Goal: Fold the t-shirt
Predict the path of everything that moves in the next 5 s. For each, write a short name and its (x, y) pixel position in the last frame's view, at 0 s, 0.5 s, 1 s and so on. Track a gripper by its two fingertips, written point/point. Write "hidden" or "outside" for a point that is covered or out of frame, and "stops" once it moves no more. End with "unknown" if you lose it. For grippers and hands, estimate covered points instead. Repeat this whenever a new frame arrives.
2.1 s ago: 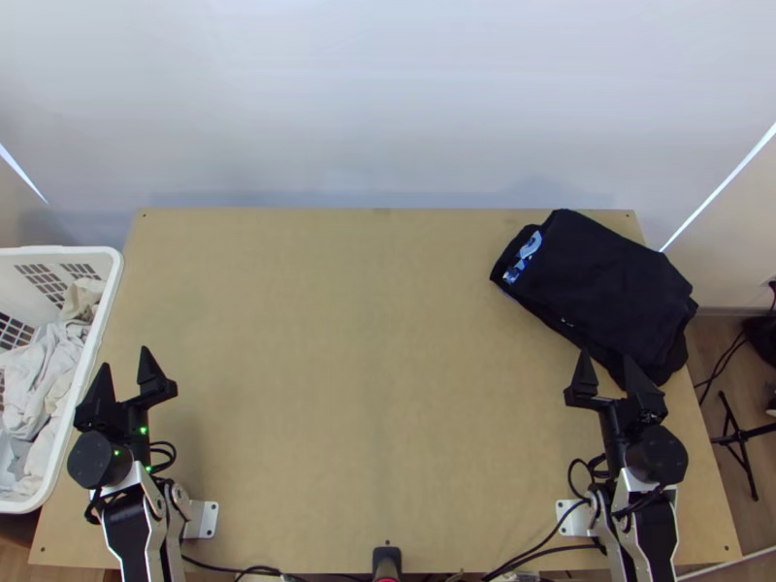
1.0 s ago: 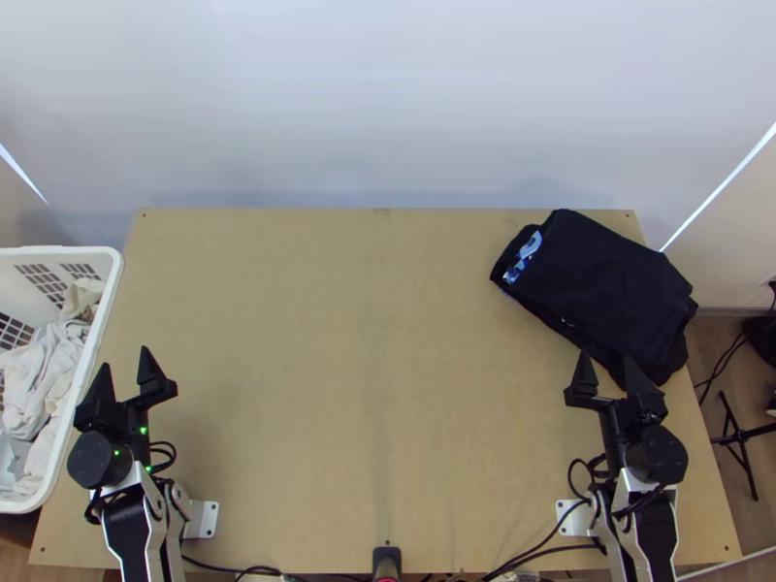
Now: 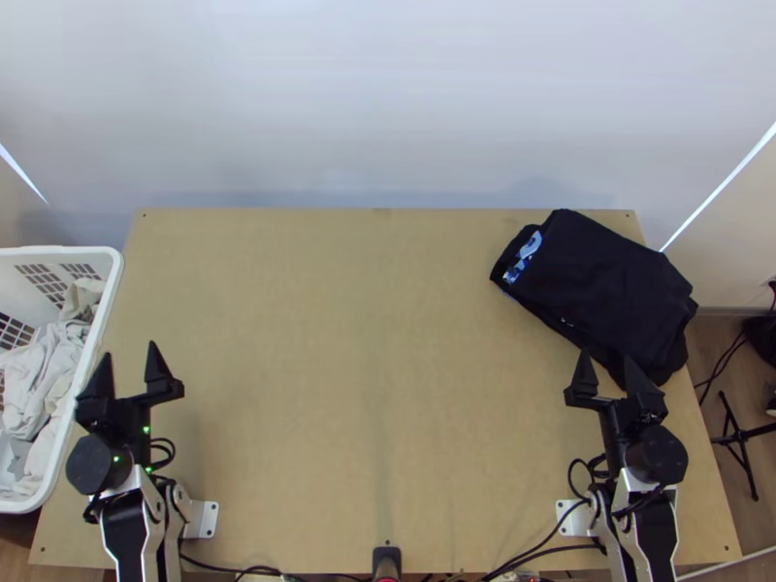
white t-shirt: (33, 381) (33, 381) (33, 381) (33, 381) (33, 381) (32, 380) (28, 377) (25, 375) (55, 364) (105, 348) (156, 331)
robot's left gripper: (111, 351)/(157, 340) (17, 331)/(82, 318) outside outside outside outside/(30, 359) (15, 385)/(21, 383) outside outside outside (169, 232)/(169, 232)

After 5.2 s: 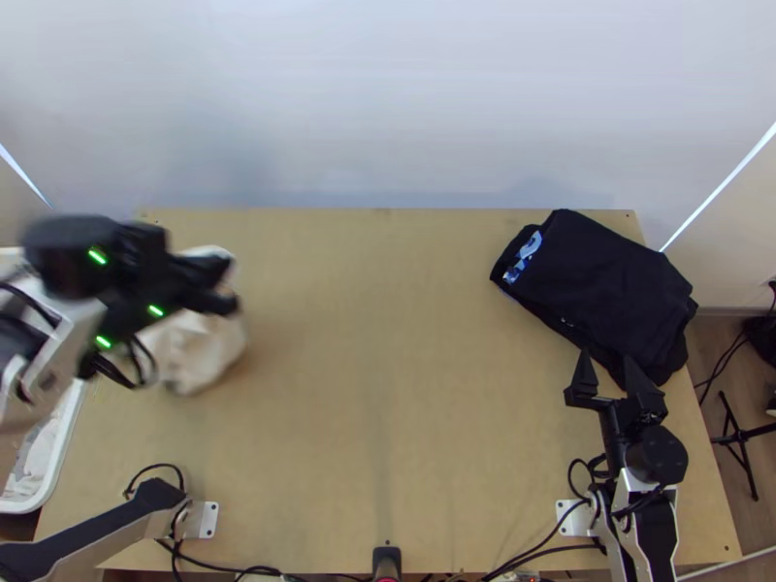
white t-shirt: (176, 325) (235, 346) (300, 361) (359, 379) (381, 385) (383, 386) (383, 386) (383, 386) (385, 386) (392, 387) (400, 390)
robot's left gripper: (238, 263)/(238, 263) (359, 327)/(359, 327) (457, 355)/(457, 355) (526, 353)/(526, 353) (530, 321)/(572, 356) (432, 232)/(484, 261) (244, 227)/(287, 245) (231, 340)/(262, 359) (275, 363)/(304, 382) (310, 345)/(310, 345) (367, 370)/(368, 370)

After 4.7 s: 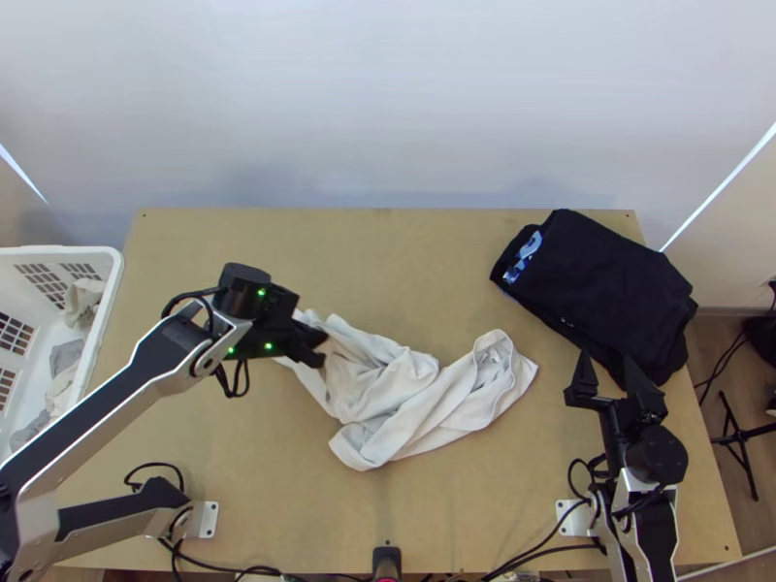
robot's left gripper: (328, 341)/(328, 342) (394, 403)/(395, 404) (458, 419)/(458, 420) (470, 377)/(501, 413) (366, 258)/(404, 284) (163, 247)/(209, 246) (80, 318)/(128, 302) (83, 339)/(129, 321) (116, 327)/(158, 310) (137, 323)/(174, 307) (148, 328)/(184, 311)
robot's right gripper: (579, 348)/(625, 356) (579, 348)/(625, 356) (580, 348)/(625, 356) (580, 348)/(625, 356) (580, 348)/(625, 356) (580, 348)/(625, 356) (579, 348)/(624, 355) (567, 349)/(614, 351) (516, 313)/(565, 291) (409, 352)/(442, 309) (362, 393)/(401, 359)

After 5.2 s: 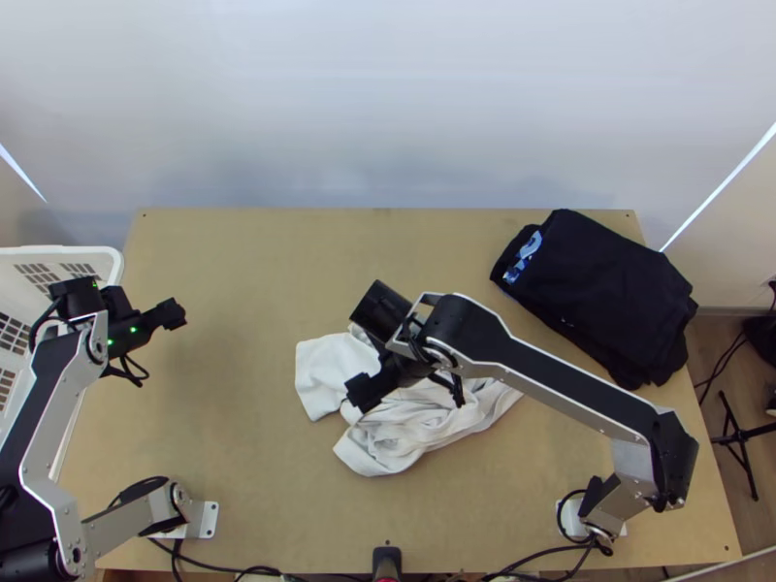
white t-shirt: (407, 398) (407, 398) (407, 398) (407, 398) (407, 398) (406, 397) (413, 378) (415, 330) (389, 218) (388, 240) (399, 290)
robot's left gripper: (151, 327)/(186, 311) (156, 323)/(192, 308) (156, 323)/(192, 307) (157, 323)/(193, 308) (157, 322)/(193, 307) (154, 324)/(190, 309) (158, 324)/(194, 310) (181, 317)/(218, 306) (200, 305)/(236, 295) (238, 300)/(272, 296) (268, 301)/(301, 304)
robot's right gripper: (356, 401)/(400, 374) (376, 413)/(409, 391) (380, 402)/(405, 384) (385, 393)/(403, 379) (390, 391)/(406, 378) (397, 378)/(398, 377) (396, 327)/(397, 327) (386, 192)/(387, 192) (388, 50)/(389, 50) (412, 59)/(413, 58) (389, 130)/(390, 129)

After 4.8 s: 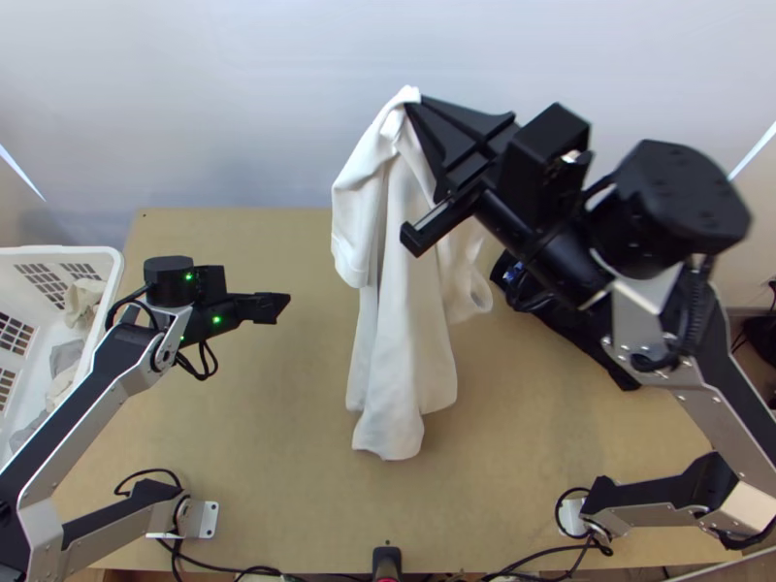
white t-shirt: (403, 276) (394, 310) (395, 312) (399, 309) (399, 309) (400, 309) (403, 306) (398, 308) (390, 277) (383, 247) (376, 216)
robot's left gripper: (259, 299)/(292, 299) (286, 326)/(317, 338) (302, 349)/(329, 370) (311, 361)/(329, 379) (313, 355)/(327, 377) (324, 360)/(337, 383) (333, 360)/(333, 360) (289, 284)/(289, 284) (190, 189)/(190, 189) (154, 155)/(154, 155) (160, 125)/(160, 125)
robot's right gripper: (397, 96)/(398, 95) (389, 155)/(390, 154) (395, 159)/(396, 158) (408, 151)/(409, 151) (413, 151)/(414, 150) (417, 151)/(418, 151) (427, 147)/(428, 147) (462, 161)/(463, 161) (508, 148)/(508, 148) (599, 131)/(599, 131) (592, 128)/(593, 128)

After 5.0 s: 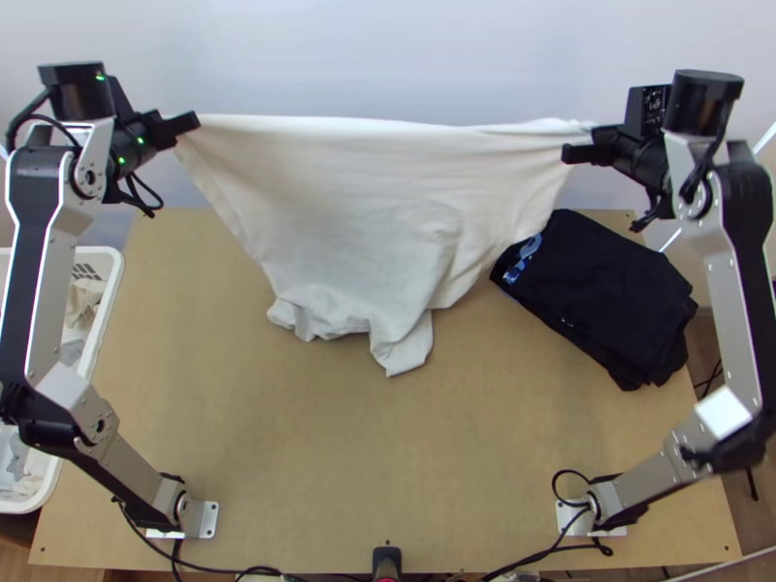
white t-shirt: (376, 216) (380, 167) (389, 228) (384, 256) (367, 214) (377, 133) (383, 140) (371, 242) (359, 345) (356, 387) (358, 386)
robot's left gripper: (160, 125)/(160, 125) (88, 34)/(88, 34) outside outside (42, 69)/(42, 69) (71, 20)/(71, 20) outside outside (124, 254)/(124, 254) (204, 249)/(204, 249) (237, 235)/(237, 235)
robot's right gripper: (592, 128)/(593, 128) (615, 24)/(616, 24) outside outside (627, 65)/(628, 65) outside outside outside (534, 247)/(534, 247) (495, 248)/(495, 248) (488, 243)/(488, 243)

